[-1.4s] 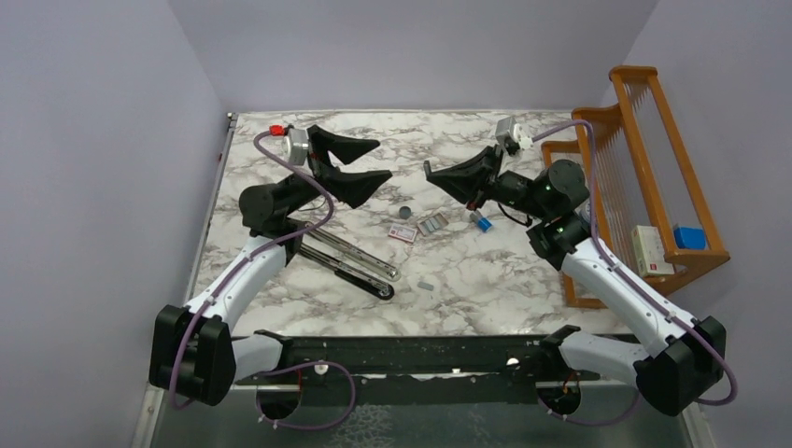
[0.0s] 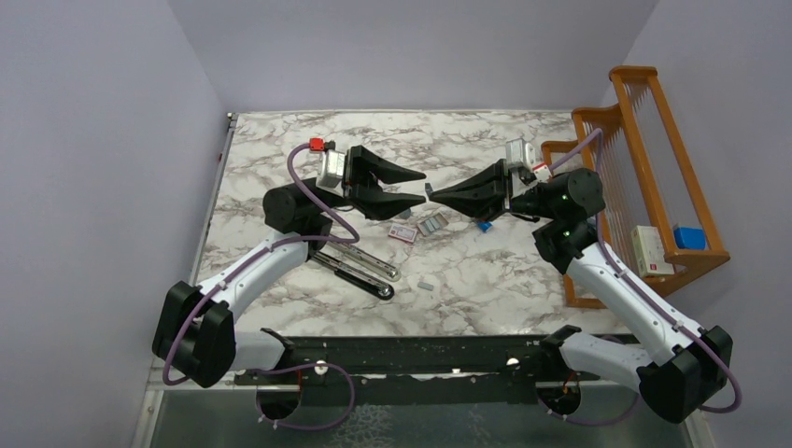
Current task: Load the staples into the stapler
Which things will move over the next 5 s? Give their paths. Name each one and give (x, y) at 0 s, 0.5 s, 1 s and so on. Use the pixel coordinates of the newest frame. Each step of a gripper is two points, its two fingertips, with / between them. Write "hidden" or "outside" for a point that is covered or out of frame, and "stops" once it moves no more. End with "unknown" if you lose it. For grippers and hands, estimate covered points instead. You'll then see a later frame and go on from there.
robot's left gripper: (425, 175)/(425, 196) (432, 181)/(431, 197) (432, 185)/(432, 192) (433, 187)/(432, 193) (438, 190)/(438, 196) (446, 242)/(446, 247) (437, 266)/(436, 270) (432, 273)/(431, 276) (431, 273)/(428, 281) (445, 242)/(444, 254) (390, 175)/(402, 187)
robot's right gripper: (431, 195)/(431, 195) (431, 196)/(431, 196) (431, 196)/(431, 196) (432, 198)/(432, 193) (482, 175)/(488, 165) (528, 143)/(543, 139) (534, 144)/(549, 140) (525, 148)/(540, 144) (522, 148)/(537, 144) (516, 147)/(532, 144) (460, 172)/(471, 169)

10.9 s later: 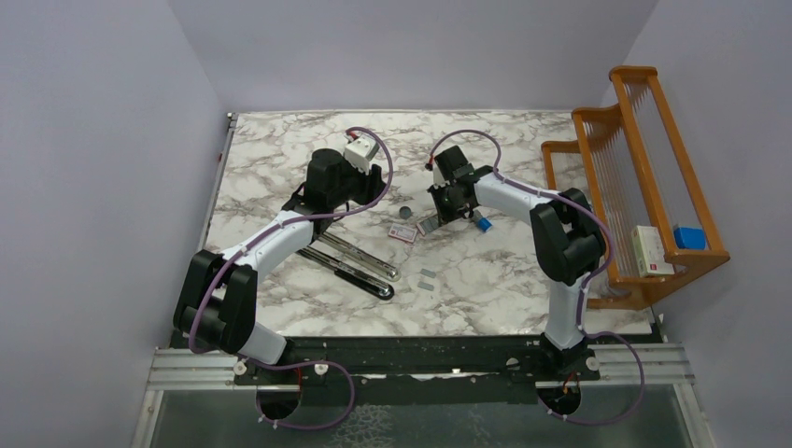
robot's right gripper: (440, 224)/(441, 224) (440, 222)/(440, 222) (441, 216)/(441, 216) (443, 215)/(443, 215) (449, 220)/(449, 220) (445, 225)/(453, 221) (434, 214)/(442, 199) (452, 229)/(452, 214) (450, 233)/(448, 220) (451, 238)/(449, 226) (452, 237)/(450, 230)

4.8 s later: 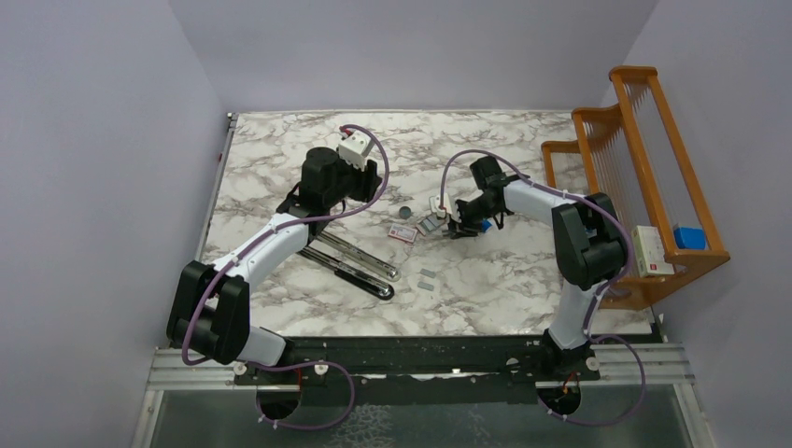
silver staple strip: (448, 231) (448, 231) (448, 231) (447, 210) (445, 189) (447, 183) (445, 192) stops
robot's left gripper: (367, 171)/(381, 179) (367, 171)/(381, 179) (367, 171)/(381, 179) (363, 167)/(378, 174) (376, 139)/(390, 155) (428, 166)/(431, 203) (440, 169)/(442, 205) (446, 181)/(446, 208) (447, 186)/(446, 205) stops
robot's right gripper: (451, 237)/(450, 229) (451, 234)/(450, 229) (450, 233)/(450, 230) (447, 211)/(447, 208) (446, 194)/(447, 190) (451, 186)/(452, 181) (450, 196)/(450, 190) stops

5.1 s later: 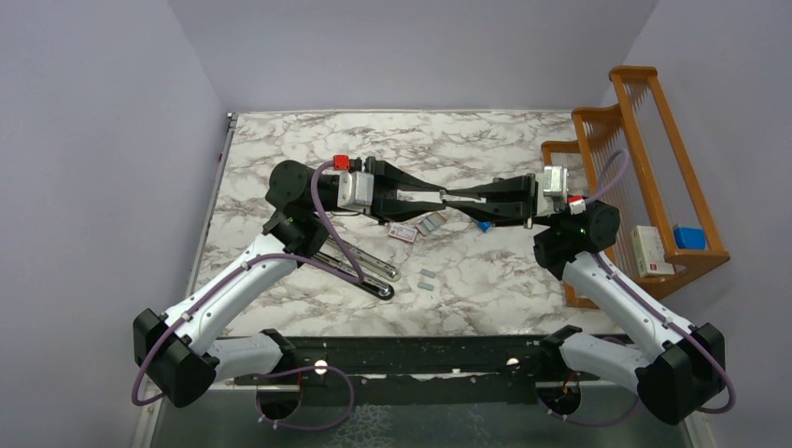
robot's left gripper: (447, 190)/(446, 204) (447, 189)/(446, 205) (446, 191)/(446, 203) (446, 193)/(446, 200) (446, 193)/(446, 200) (442, 188)/(442, 195) (441, 209)/(441, 215) (445, 258)/(444, 262) (436, 265)/(435, 269) stops
robot's right gripper: (446, 199)/(446, 193) (445, 200)/(445, 194) (445, 200)/(445, 194) (444, 200)/(444, 194) (444, 206)/(445, 187) (474, 161)/(496, 130) (467, 161)/(497, 158) (499, 165)/(525, 167) (503, 158)/(530, 156) (497, 160)/(524, 158) (493, 162)/(519, 159)

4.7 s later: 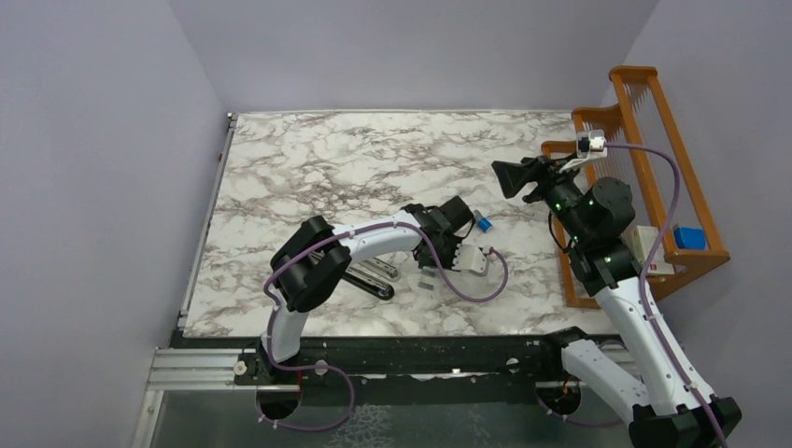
robot's left gripper: (436, 264)/(435, 268) (434, 266)/(433, 269) (435, 264)/(433, 271) (448, 235)/(447, 244) (386, 161)/(403, 177) (353, 172)/(375, 179) stops
robot's right gripper: (496, 161)/(523, 158) (492, 163)/(518, 159) (492, 163)/(518, 159) (497, 160)/(524, 157) (480, 176)/(500, 176) (436, 212)/(446, 208) (433, 221)/(440, 217) (432, 224)/(437, 221) (433, 223)/(438, 220) (433, 225)/(436, 222) (431, 215)/(434, 214)

